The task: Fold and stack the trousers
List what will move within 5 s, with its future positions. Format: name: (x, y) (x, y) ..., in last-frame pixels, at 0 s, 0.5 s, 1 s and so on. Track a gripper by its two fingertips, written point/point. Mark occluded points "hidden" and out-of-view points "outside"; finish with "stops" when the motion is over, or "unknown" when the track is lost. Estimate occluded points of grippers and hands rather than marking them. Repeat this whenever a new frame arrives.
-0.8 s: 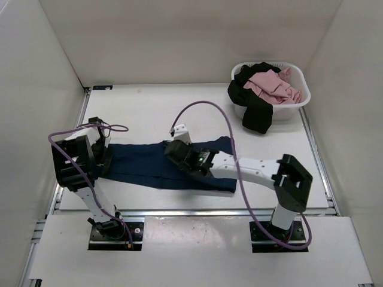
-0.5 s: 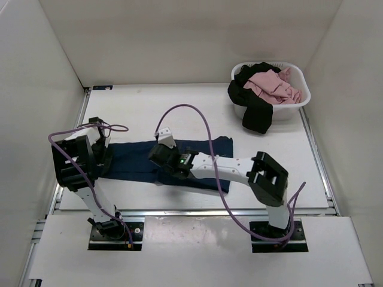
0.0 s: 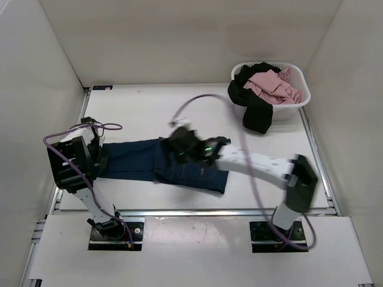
dark blue denim trousers: (169, 162) (169, 162) (171, 163) (241, 153) (232, 165) (230, 163) (246, 153) (249, 151) (250, 153) stops
robot's left gripper: (79, 171)/(98, 174) (82, 161)/(101, 165) (81, 163)/(101, 166) (88, 157)/(107, 161) (88, 159)/(107, 163) (98, 151)/(117, 157) (183, 149)/(185, 172) (226, 172)/(221, 191) (215, 158)/(215, 166) (204, 143)/(205, 149) (216, 156)/(222, 167)
robot's right gripper: (166, 158)/(186, 152) (217, 163)/(232, 172) (221, 171)/(221, 171) (262, 120)/(262, 120) (218, 157)/(218, 157) (216, 155)/(216, 155) (242, 139)/(242, 139) (243, 137)/(243, 137) (248, 140)/(248, 140) (252, 137)/(252, 137) (255, 135)/(255, 135)

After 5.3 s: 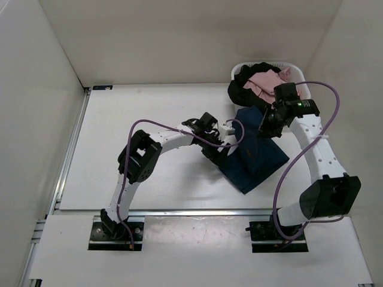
dark blue denim trousers: (253, 152) (258, 152) (239, 147) (224, 145) (211, 144) (205, 143) (204, 144) (187, 146) (180, 146) stops
robot's left gripper: (217, 161)/(226, 169) (227, 170)/(227, 170) (198, 137)/(198, 137) (192, 134)/(193, 135) (172, 125)/(182, 130) (139, 109)/(153, 115) (160, 139)/(171, 146) (136, 151)/(150, 157) (118, 127)/(135, 134) (49, 134)/(75, 137) (51, 162)/(77, 163)
robot's right gripper: (258, 135)/(258, 135) (262, 134)/(262, 134) (265, 127)/(265, 127) (221, 127)/(221, 127) (188, 132)/(199, 132) (225, 135)/(231, 137) (234, 155)/(234, 155) (211, 155)/(211, 155) (201, 135)/(219, 141) (262, 118)/(283, 128) (266, 128)/(288, 136)

